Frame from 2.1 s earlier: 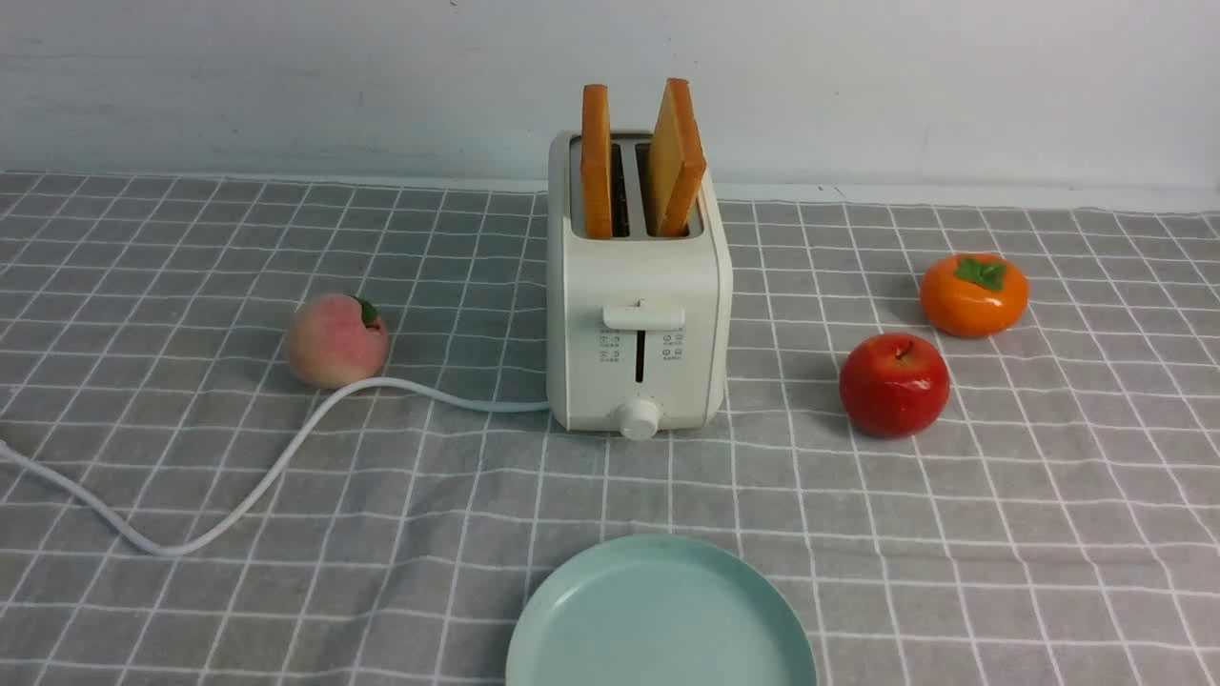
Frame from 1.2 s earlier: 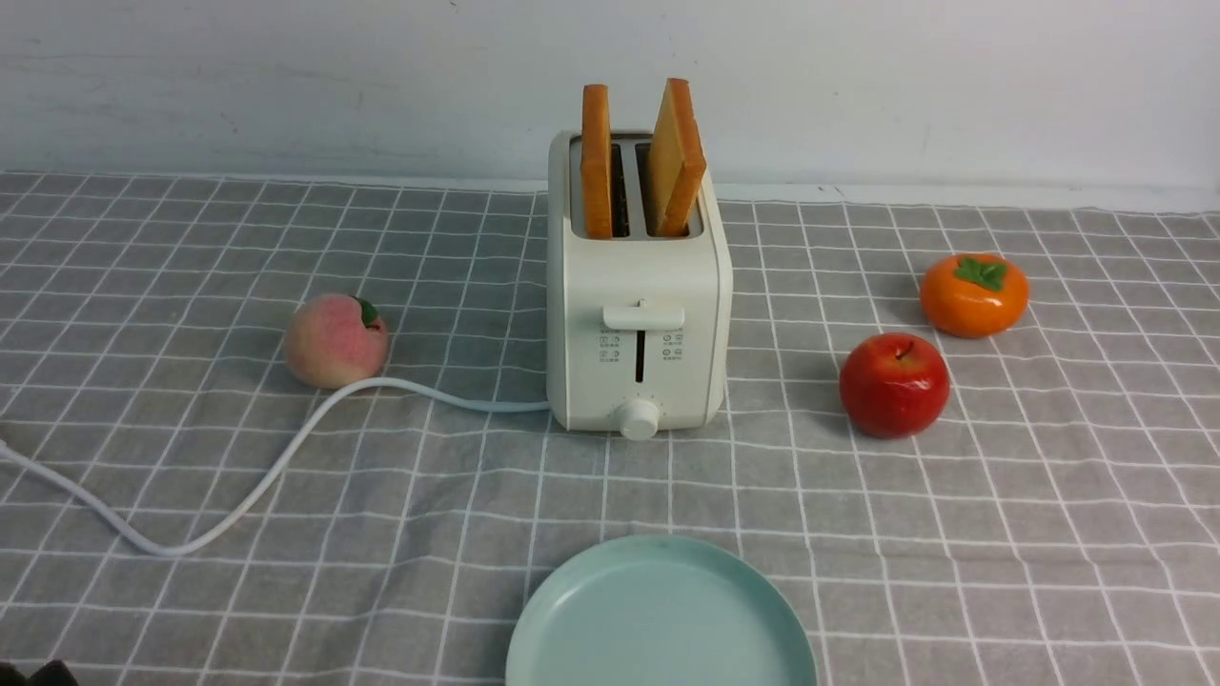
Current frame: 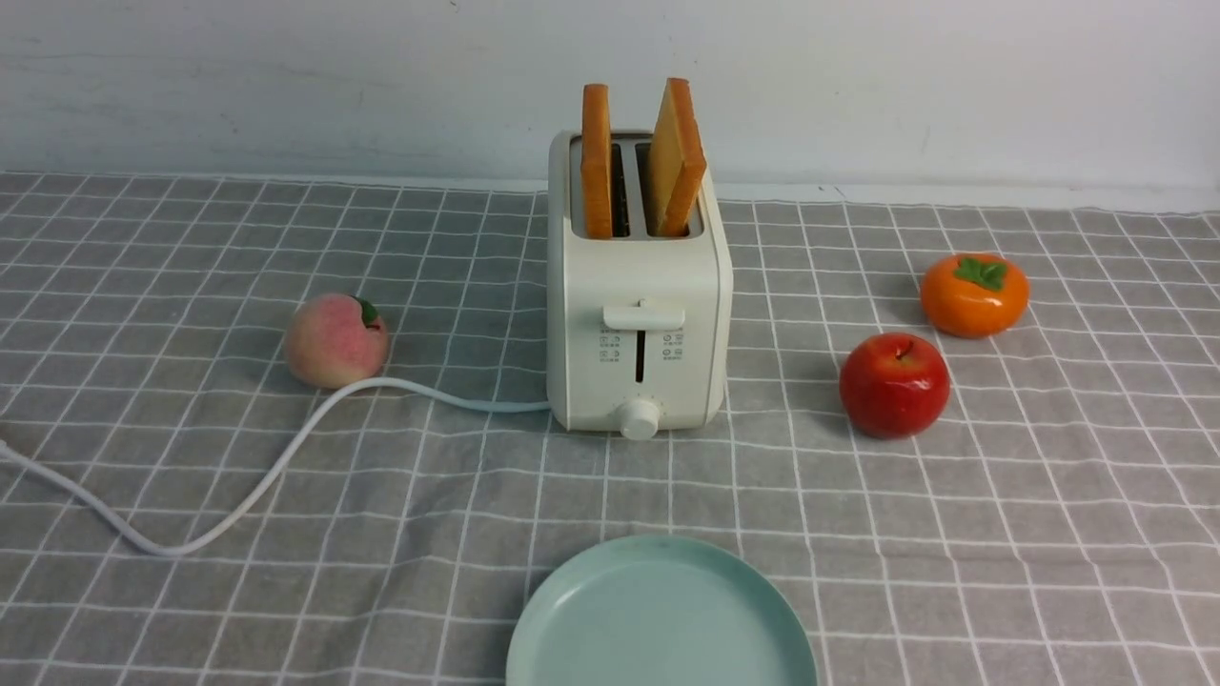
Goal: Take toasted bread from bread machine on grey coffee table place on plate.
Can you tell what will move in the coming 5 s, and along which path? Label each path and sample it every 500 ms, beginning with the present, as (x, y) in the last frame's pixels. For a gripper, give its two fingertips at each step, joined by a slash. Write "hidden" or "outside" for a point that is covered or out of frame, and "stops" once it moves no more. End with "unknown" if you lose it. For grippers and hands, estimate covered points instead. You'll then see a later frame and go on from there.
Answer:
toasted bread slice: (675, 164) (675, 164) (675, 164) (675, 164) (675, 164) (686, 112) (709, 342) (725, 546) (727, 600) (728, 621) (728, 621)
robot's left gripper: outside (117, 275)/(166, 266) (254, 428)/(298, 425) (284, 478)/(327, 477) (290, 478)/(334, 476) (264, 357)/(309, 354) (263, 330)/(309, 328) (260, 314)/(307, 312) (253, 264)/(302, 259) (347, 151)/(445, 142) (528, 143)/(622, 143)
robot's right gripper: outside outside (944, 248)/(980, 258) (672, 148)/(712, 160) (661, 149)/(694, 158) (698, 101)/(712, 103) (865, 130)/(883, 129) (738, 530)/(748, 532) (744, 540)/(797, 541) (975, 288)/(1054, 266) (946, 326)/(1015, 283)

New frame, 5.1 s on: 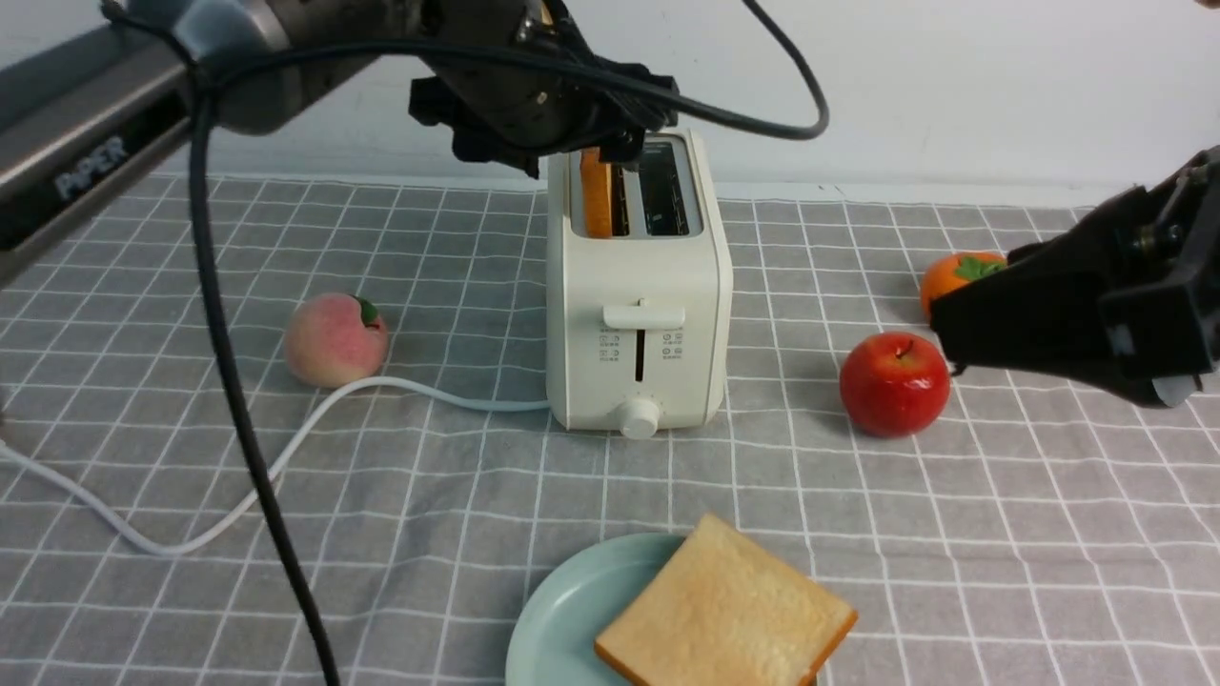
toasted bread slice: (728, 621) (728, 621) (728, 621) (728, 621) (742, 625) (762, 631) stops
toasted bread slice: (597, 166) (581, 162) (534, 72) (698, 539) (681, 592) (667, 612) (650, 621) stops
robot's left gripper: (541, 155)/(631, 154) (565, 183)/(599, 180) (499, 24)/(521, 25) (641, 500)/(659, 501) (635, 608)/(651, 607) (547, 619)/(618, 626) (373, 522)/(454, 536) (259, 681)/(259, 681) outside outside outside
robot's right gripper: (943, 329)/(1011, 285) (942, 333)/(1010, 289) (976, 326)/(1047, 275) (981, 333)/(1051, 282) (981, 360)/(1049, 309) (974, 362)/(1041, 312) (1052, 321)/(1058, 317) (1185, 486)/(1185, 486) outside outside outside

